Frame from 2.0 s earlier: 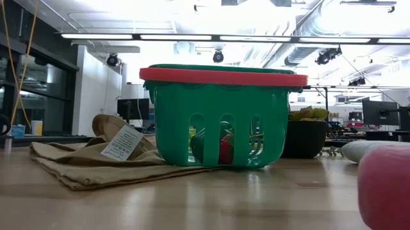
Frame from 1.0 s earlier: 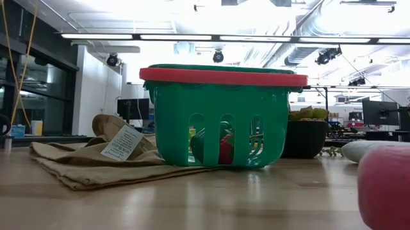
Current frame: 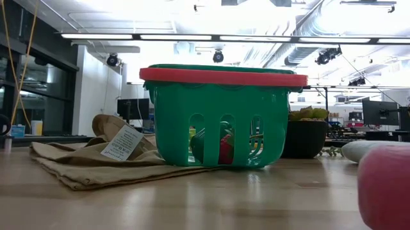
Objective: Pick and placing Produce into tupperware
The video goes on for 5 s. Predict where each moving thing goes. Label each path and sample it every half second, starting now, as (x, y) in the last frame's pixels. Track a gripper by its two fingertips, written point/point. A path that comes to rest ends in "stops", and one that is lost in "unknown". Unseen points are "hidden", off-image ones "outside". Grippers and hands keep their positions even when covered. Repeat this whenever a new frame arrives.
pink toy sweet potato: (398, 190) (398, 190) (398, 190) (398, 190) (398, 190) (398, 190) (398, 190) (398, 190) (398, 190) (399, 190) (405, 108)
robot's right gripper: outside outside outside (398, 103)/outside (391, 158)/outside (372, 174)/(399, 166) (361, 168)/(389, 161) (390, 222)/outside (380, 209)/(401, 192) (380, 204)/(396, 192) (376, 119)/(392, 122)

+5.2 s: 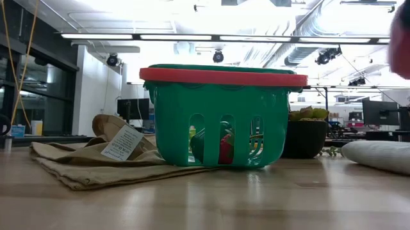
pink toy sweet potato: (409, 43) (409, 8) hidden hidden hidden (207, 0) (215, 10) (207, 28) (195, 40) hidden hidden
robot's right gripper: (404, 50)/outside outside outside outside outside outside/(208, 7) (213, 6)/(214, 18) (214, 35)/(213, 44) (197, 59)/(197, 67) (213, 93)/(212, 99) (208, 97)/(207, 102)

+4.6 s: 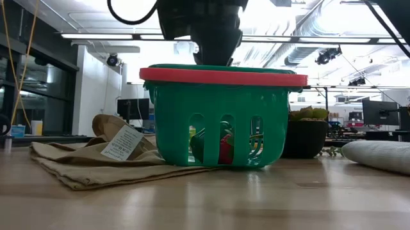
robot's left gripper: outside outside outside outside outside outside outside outside outside outside (183, 5)/(184, 2)
robot's right gripper: (211, 94)/(210, 100) (208, 98)/(208, 102) (210, 98)/(209, 103) (211, 97)/(210, 103) (208, 38)/(210, 48) outside outside outside (276, 26)/(279, 40) (267, 76)/(274, 85) (274, 83)/(282, 87)

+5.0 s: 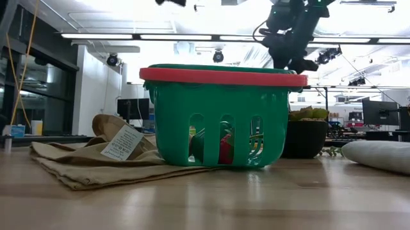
robot's left gripper: (183, 5)/(184, 2) (185, 36)/(186, 32) (188, 51)/(188, 48) (177, 69)/(178, 67) (174, 85)/(175, 81) (178, 83)/(180, 80) (182, 81)/(183, 78) (181, 83)/(180, 80) (174, 86)/(173, 83) (181, 84)/(180, 81) (192, 88)/(190, 86)
robot's right gripper: (274, 83)/(282, 87) (275, 89)/(283, 94) (284, 95)/(291, 99) (284, 94)/(291, 99) (283, 93)/(290, 98) (277, 92)/(284, 98) (269, 90)/(275, 96) (265, 89)/(271, 95) (267, 89)/(273, 95) (271, 90)/(277, 96) (275, 90)/(280, 95)

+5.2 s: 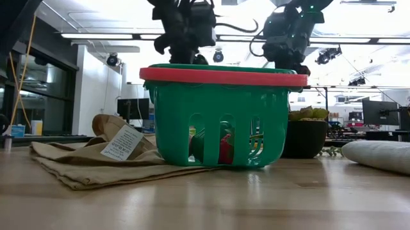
robot's left gripper: (196, 87)/(194, 86) (204, 86)/(199, 84) (201, 111)/(194, 110) (192, 127)/(184, 125) (197, 128)/(189, 127) (202, 126)/(195, 125) (204, 126)/(196, 124) (202, 136)/(194, 135) (201, 140)/(193, 139) stops
robot's right gripper: (276, 85)/(281, 90) (280, 73)/(286, 79) (280, 72)/(285, 77) (280, 72)/(285, 78) (280, 72)/(285, 77) (280, 72)/(284, 77) (279, 72)/(284, 77) (278, 71)/(283, 77) stops

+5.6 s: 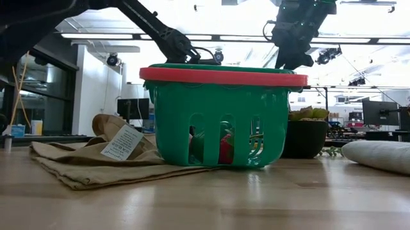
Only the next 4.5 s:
light green toy vegetable: hidden hidden hidden hidden (236, 36) (228, 19) (221, 7) (223, 13) (228, 29) hidden
robot's left gripper: (198, 142)/(192, 143) (193, 140)/(188, 141) (212, 114)/(208, 114) (222, 87)/(221, 85) (237, 45)/(235, 37) (220, 37)/(214, 23) (217, 22)/outside (212, 27)/(228, 8) (206, 63)/(236, 53) (209, 106)/(242, 105)
robot's right gripper: (276, 70)/(281, 76) (276, 70)/(280, 76) (269, 56)/(273, 63) (278, 22)/(282, 28) (287, 12)/(291, 19) (289, 7)/(293, 15) (301, 16)/(306, 25) (301, 14)/(303, 22) (299, 6)/(299, 15) (298, 2)/(297, 12)

